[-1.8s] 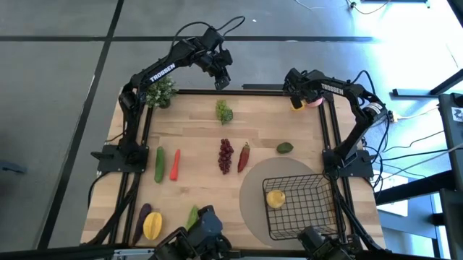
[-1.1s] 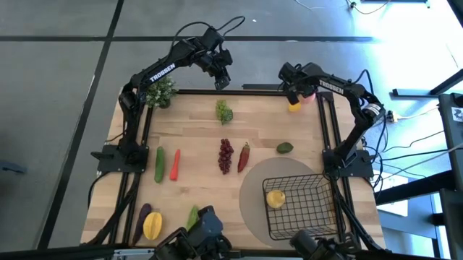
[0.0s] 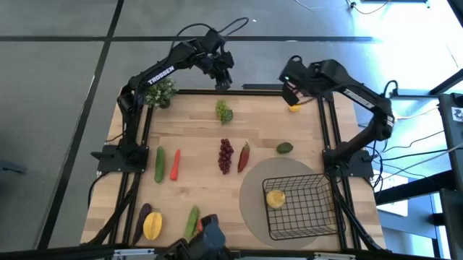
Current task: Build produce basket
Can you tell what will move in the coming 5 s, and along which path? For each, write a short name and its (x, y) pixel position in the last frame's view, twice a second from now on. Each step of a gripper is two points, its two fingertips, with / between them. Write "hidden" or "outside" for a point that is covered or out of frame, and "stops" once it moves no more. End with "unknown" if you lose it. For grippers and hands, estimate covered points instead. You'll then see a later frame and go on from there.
pink peach: (296, 90) (295, 106) (299, 135) (296, 168) (303, 192) (304, 192) (297, 195) stops
robot's left gripper: (232, 80)/(233, 82) (243, 98)/(243, 101) (251, 121)/(250, 124) (252, 145)/(252, 149) (246, 148)/(246, 151) (245, 144)/(246, 147) (246, 144)/(246, 147) (246, 144)/(246, 147) (246, 144)/(246, 147) (246, 144)/(246, 147) (240, 145)/(240, 148)
robot's right gripper: (303, 82)/(303, 82) (305, 99)/(305, 99) (310, 126)/(310, 126) (302, 163)/(302, 163) (309, 192)/(309, 192) (308, 191)/(308, 191) (298, 193)/(298, 193) (294, 188)/(294, 188) (293, 187)/(293, 187) (292, 190)/(293, 186) (289, 190)/(289, 186)

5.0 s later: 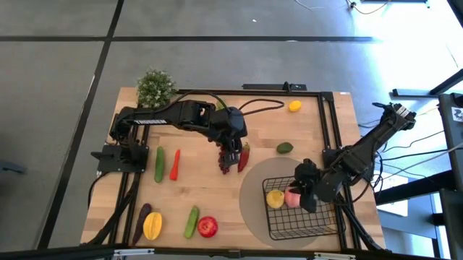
robot's left gripper: (240, 145)/(240, 148) (215, 149)/(217, 152) (206, 171)/(208, 174) (201, 182)/(204, 185) (198, 201)/(202, 203) (207, 221)/(210, 224) (209, 232)/(211, 235) (209, 229)/(212, 232) (208, 231)/(210, 234) (208, 228)/(210, 230) (207, 226)/(210, 229)
robot's right gripper: (289, 190)/(289, 186) (295, 170)/(296, 165) (296, 155)/(297, 150) (301, 140)/(301, 134) (301, 141)/(301, 135) (306, 161)/(304, 155) (307, 165)/(305, 159) stops

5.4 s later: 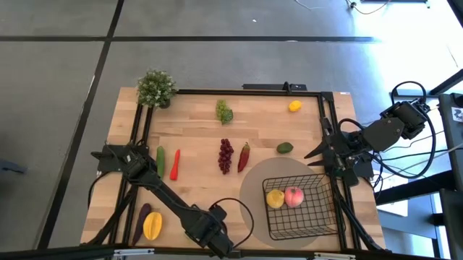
red pomegranate: hidden hidden hidden hidden hidden (266, 195) (281, 197) (284, 206) (284, 210) (283, 212) (280, 212)
robot's left gripper: (208, 226)/(210, 228) (205, 222)/(206, 224) (207, 222)/(207, 222) (214, 214)/(214, 214) (231, 199)/(231, 199) (263, 188)/(263, 188) (282, 190)/(282, 190) (284, 201)/(284, 201) (283, 204)/(283, 204) stops
robot's right gripper: (307, 165)/(305, 159) (307, 165)/(305, 159) (307, 165)/(305, 159) (308, 165)/(306, 159) (309, 164)/(307, 158) (313, 161)/(311, 155) (323, 153)/(321, 148) (321, 155)/(319, 149) stops

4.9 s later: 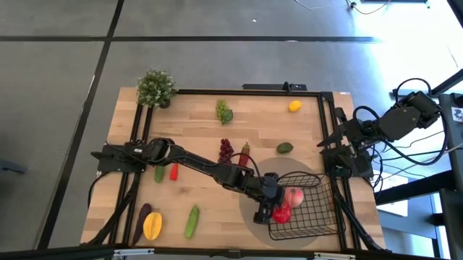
robot's left gripper: (281, 206)/(281, 206) (281, 206)/(281, 207) (282, 203)/(281, 206) (273, 179)/(273, 182) (237, 167)/(239, 169) (197, 186)/(200, 188) (179, 208)/(180, 209) (157, 218)/(161, 219) (147, 218)/(151, 220) stops
robot's right gripper: (319, 153)/(318, 147) (320, 153)/(318, 147) (320, 153)/(318, 147) (319, 152)/(318, 146) (316, 148)/(315, 143) (313, 151)/(311, 145) (307, 157)/(306, 151) stops

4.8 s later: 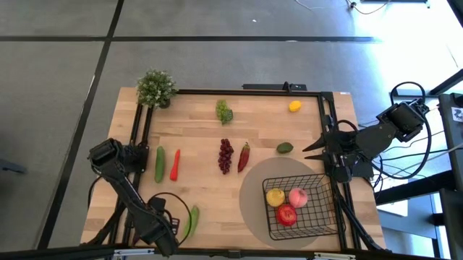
yellow starfruit: hidden hidden hidden hidden (188, 187) (215, 152) (235, 140) (241, 140) stops
robot's left gripper: (147, 219)/(151, 219) (148, 219)/(152, 219) (151, 218)/(152, 218) (163, 208)/(163, 208) (188, 182)/(188, 182) (216, 150)/(216, 150) (235, 137)/(235, 137) (240, 137)/(240, 137) stops
robot's right gripper: (305, 158)/(303, 152) (305, 158)/(303, 152) (305, 158)/(303, 152) (305, 158)/(303, 152) (304, 159)/(303, 153) (292, 157)/(292, 152) (269, 153)/(270, 147) (259, 151)/(260, 145) (257, 143)/(257, 138) stops

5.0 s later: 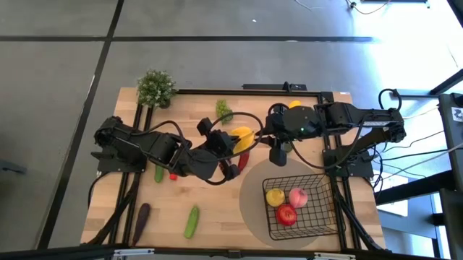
yellow starfruit: (242, 139) (241, 139) (241, 139) (239, 139) (239, 139) (244, 136) (268, 128) (291, 143) (297, 179) (287, 202) (279, 208)
robot's left gripper: (241, 137)/(241, 137) (241, 137)/(241, 137) (241, 137)/(241, 137) (241, 138)/(241, 138) (241, 135)/(244, 140) (235, 134)/(238, 139) (223, 135)/(226, 140) (205, 137)/(207, 142) stops
robot's right gripper: (255, 140)/(256, 135) (254, 142)/(254, 137) (250, 141)/(251, 137) (250, 139)/(250, 139) (250, 139)/(250, 139) (253, 137)/(253, 137) (273, 130)/(273, 130) (307, 146)/(307, 146) (316, 180)/(316, 180) (296, 202)/(296, 202) (288, 207)/(288, 207)

